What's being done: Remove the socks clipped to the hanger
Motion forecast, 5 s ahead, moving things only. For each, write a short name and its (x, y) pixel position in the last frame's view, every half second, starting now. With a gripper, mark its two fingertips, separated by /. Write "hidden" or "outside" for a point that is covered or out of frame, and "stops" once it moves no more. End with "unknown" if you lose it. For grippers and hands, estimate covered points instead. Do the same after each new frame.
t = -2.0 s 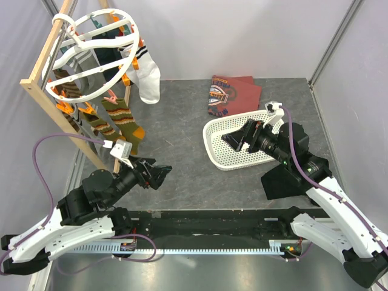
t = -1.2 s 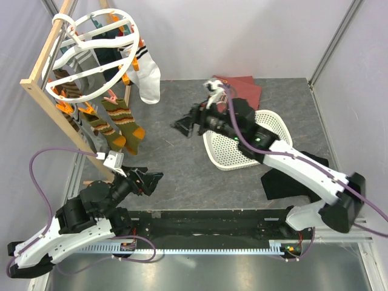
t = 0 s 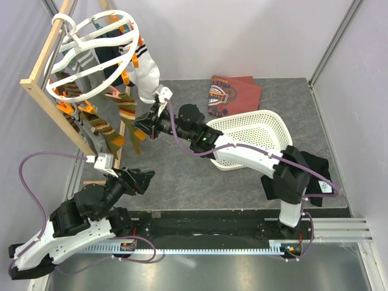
olive striped sock: (130, 122) (136, 127) (132, 130) (133, 137) (133, 142) (134, 144) (136, 146) (139, 149) (154, 170) (156, 179) (162, 177)
robot's left gripper: (139, 169)/(153, 171) (135, 161)/(152, 162) (138, 155)/(156, 157) (152, 157)/(152, 157) (154, 162)/(154, 162) (158, 165)/(158, 165) (160, 166)/(160, 166) (160, 166)/(160, 166) (161, 167)/(161, 167) (163, 174)/(163, 174) (170, 177)/(170, 177)
robot's right gripper: (132, 123)/(132, 123) (136, 132)/(136, 132) (135, 141)/(135, 141) (133, 143)/(138, 136) (115, 99)/(128, 84) (109, 107)/(120, 94) (100, 110)/(112, 96) (101, 99)/(102, 98) (102, 112)/(109, 102) (159, 152)/(166, 133) (176, 189)/(177, 169)

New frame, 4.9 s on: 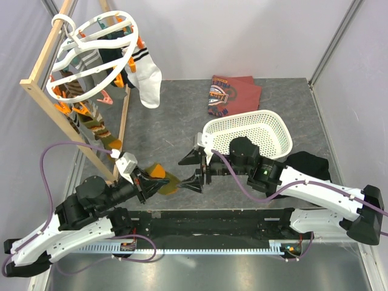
olive striped sock: (160, 178) (168, 172) (211, 148) (237, 137) (233, 141) (229, 145) stops
olive striped sock: (99, 127) (99, 127) (99, 127) (99, 127) (100, 128) (98, 127) (102, 127) (128, 132) (143, 132) (144, 130) (143, 127)
grey sock with black stripes: (95, 76) (95, 76) (95, 76) (95, 76) (95, 76) (95, 76) (95, 76) (90, 85) (96, 115) (101, 127) (102, 128)
grey sock with black stripes: (84, 79) (84, 79) (84, 79) (84, 79) (84, 79) (84, 79) (84, 79) (81, 83) (79, 87) stops
robot's left gripper: (169, 179)/(169, 179) (175, 170)/(179, 177) (160, 159)/(176, 170) (142, 159)/(163, 162) (130, 153)/(152, 152) (104, 146)/(123, 140) (121, 135)/(121, 135) (149, 139)/(149, 139) (158, 142)/(158, 142) (161, 141)/(161, 141) (156, 139)/(164, 141)
robot's right gripper: (176, 184)/(179, 164) (174, 176)/(174, 176) (224, 131)/(224, 131) (256, 120)/(256, 120) (244, 123)/(264, 122) (235, 123)/(256, 120) (229, 121)/(246, 118) (193, 94)/(208, 89) (175, 144)/(187, 128) (160, 162)/(169, 143) (159, 140)/(159, 140)

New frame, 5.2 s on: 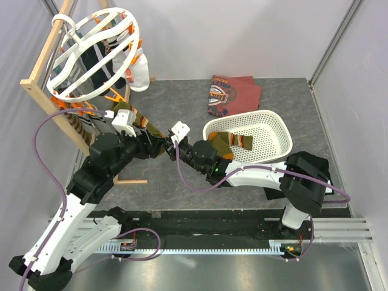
olive striped sock: (142, 127) (139, 126) (140, 128) (136, 130) (135, 131) (135, 131) (136, 133) (176, 146) (222, 144) (256, 142) (256, 142)
grey sock with black stripes: (102, 127) hidden hidden (112, 136) (112, 137) (112, 138) (112, 138) (118, 136) (125, 134) (127, 132) (110, 139)
robot's left gripper: (148, 137)/(163, 139) (124, 125)/(142, 123) (108, 107)/(127, 101) (93, 98)/(112, 88) (97, 96)/(115, 88) (106, 93)/(115, 89) (113, 90)/(114, 89) (119, 91)/(122, 90) (133, 93)/(138, 92) (138, 93)/(150, 92) (140, 94)/(153, 94)
robot's right gripper: (159, 139)/(159, 139) (155, 139)/(155, 139) (151, 141)/(151, 141) (148, 147)/(148, 147) (146, 151)/(146, 151) (145, 151)/(145, 151) (148, 153)/(148, 153) (172, 143)/(172, 143) (243, 117)/(243, 117) (240, 125)/(254, 124) (183, 120)/(194, 111)

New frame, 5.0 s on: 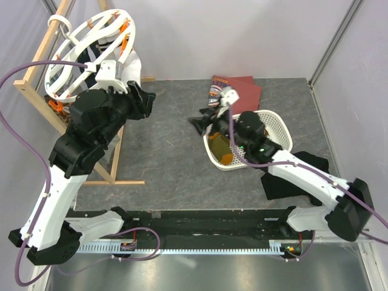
grey sock with black stripes: (110, 139) (118, 135) (114, 133) (115, 119) (128, 121) (128, 125) (126, 129) (125, 133) (125, 134) (127, 135) (161, 140)
robot's left gripper: (140, 94)/(153, 94) (124, 96)/(142, 99) (116, 103)/(134, 106) (101, 105)/(118, 102) (89, 102)/(105, 94) (98, 102)/(112, 94) (97, 104)/(109, 95) (92, 104)/(106, 95) (94, 104)/(107, 95) (99, 99)/(100, 98) (102, 97)/(102, 97)
robot's right gripper: (189, 119)/(199, 110) (125, 138)/(135, 122) (114, 130)/(114, 129) (130, 117)/(130, 117) (138, 116)/(138, 116) (138, 123)/(138, 123) (132, 130)/(132, 130) (131, 132)/(131, 132) (131, 132)/(131, 132) (133, 133)/(133, 133) (157, 130)/(157, 130)

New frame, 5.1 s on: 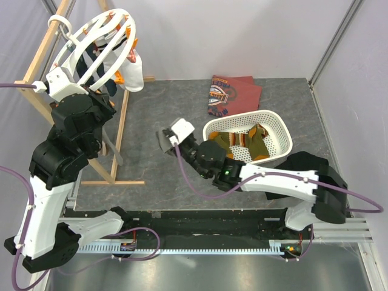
grey sock with black stripes: (165, 140) hidden hidden (252, 145) stops
grey sock with black stripes: (108, 139) (116, 135) (117, 133) (111, 135) (105, 131) (102, 129) (105, 127) (123, 114) (133, 114) (135, 112) (124, 121)
robot's left gripper: (103, 97)/(104, 96) (106, 101)/(117, 95) (112, 101)/(130, 98) (109, 108)/(129, 109) (98, 120)/(120, 125) (105, 130)/(127, 137) (109, 134)/(130, 138) (118, 140)/(138, 143) (131, 143)/(149, 145) (143, 135)/(161, 138) (145, 142)/(162, 146)
robot's right gripper: (165, 128)/(165, 128) (240, 118)/(241, 118) (223, 118)/(234, 115) (138, 132)/(147, 121) (112, 146)/(123, 134) (115, 140)/(122, 133) (121, 136)/(121, 136) (144, 112)/(144, 112) (153, 116)/(153, 116) (161, 114)/(161, 114) (146, 130)/(146, 130)

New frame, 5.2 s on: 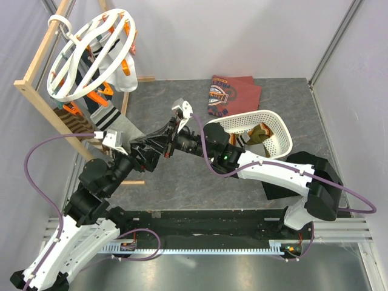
grey sock with black stripes: (119, 125) (121, 124) (127, 120) (138, 114) (143, 110) stops
robot's left gripper: (146, 143)/(162, 147) (155, 147)/(155, 147) (138, 142)/(150, 143) (102, 103)/(117, 99) (109, 99)/(120, 93) (104, 103)/(112, 95) (101, 102)/(110, 93) (98, 96)/(107, 84) (102, 98)/(110, 88) (97, 101)/(106, 88) (99, 99)/(107, 88)
robot's right gripper: (141, 139)/(141, 139) (141, 140)/(141, 140) (152, 127)/(152, 127) (157, 109)/(157, 109) (161, 102)/(161, 102) (163, 101)/(163, 101) stops

